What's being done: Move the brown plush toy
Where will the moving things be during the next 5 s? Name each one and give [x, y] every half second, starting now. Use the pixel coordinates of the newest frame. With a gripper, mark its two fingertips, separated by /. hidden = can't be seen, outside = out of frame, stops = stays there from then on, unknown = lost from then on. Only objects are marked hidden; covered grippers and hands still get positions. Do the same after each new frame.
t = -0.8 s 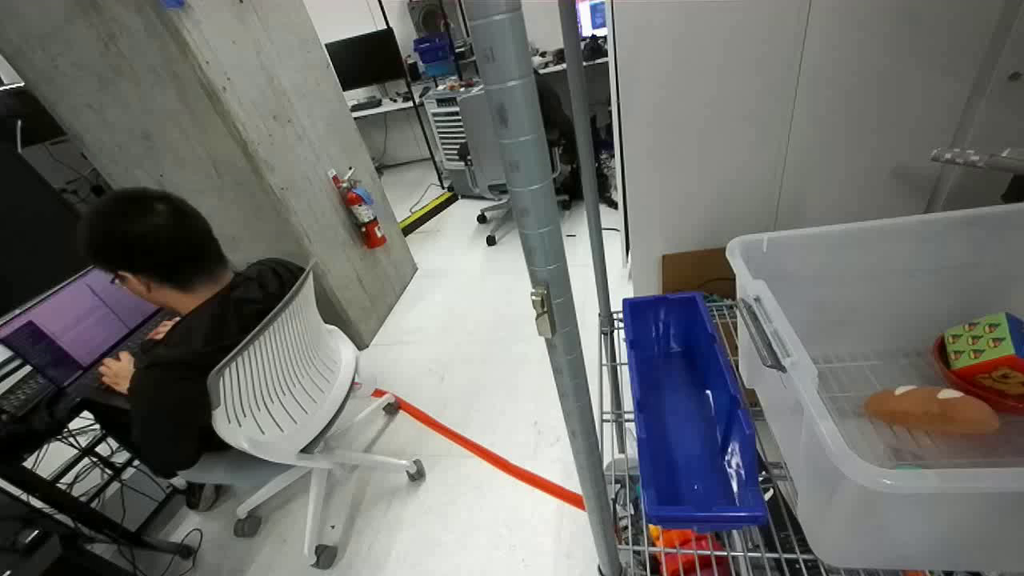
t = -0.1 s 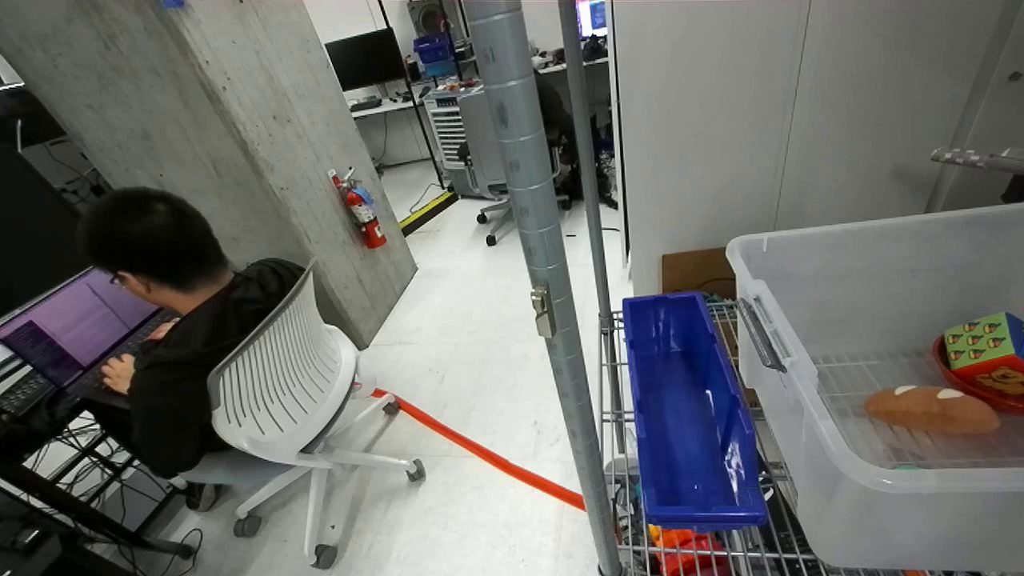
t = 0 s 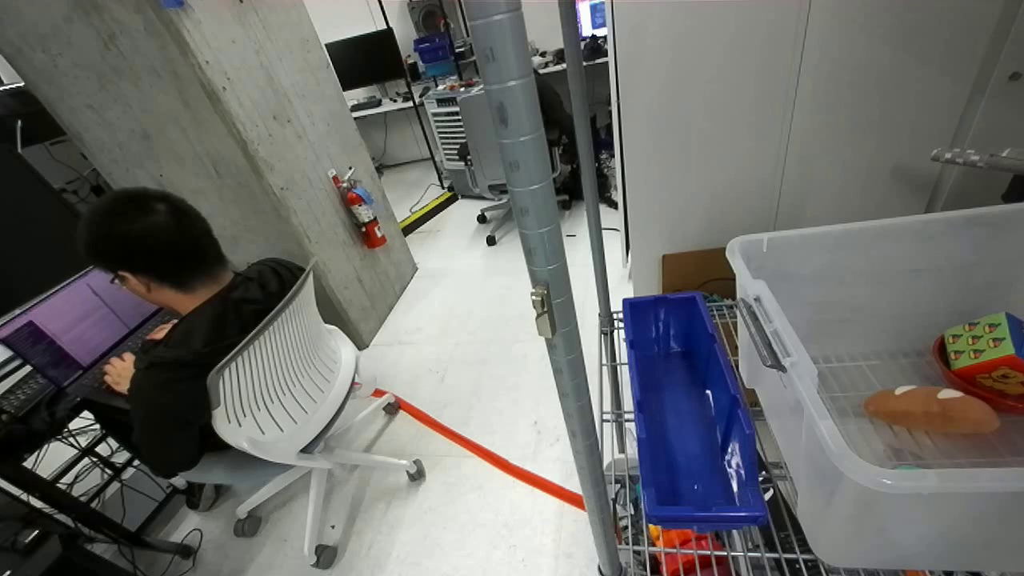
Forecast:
gripper: outside outside outside outside outside outside/[989, 357] outside/[938, 370] [997, 392]/[911, 381] [961, 410]/[899, 401] [930, 410]/[910, 406] [925, 408]/[911, 405]

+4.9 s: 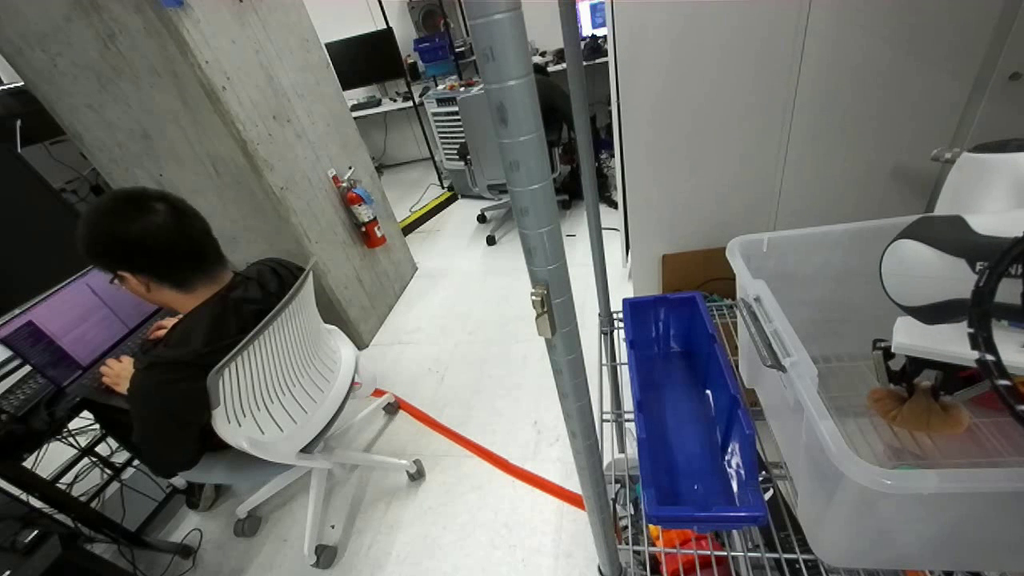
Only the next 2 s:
brown plush bread toy: [918, 411] [893, 432] [876, 448] [886, 452] [891, 453]
gripper: [927, 408]/[913, 405] [878, 421]/[865, 419] [878, 453]/[863, 450] [913, 447]/[851, 433] [963, 387]/[871, 368]

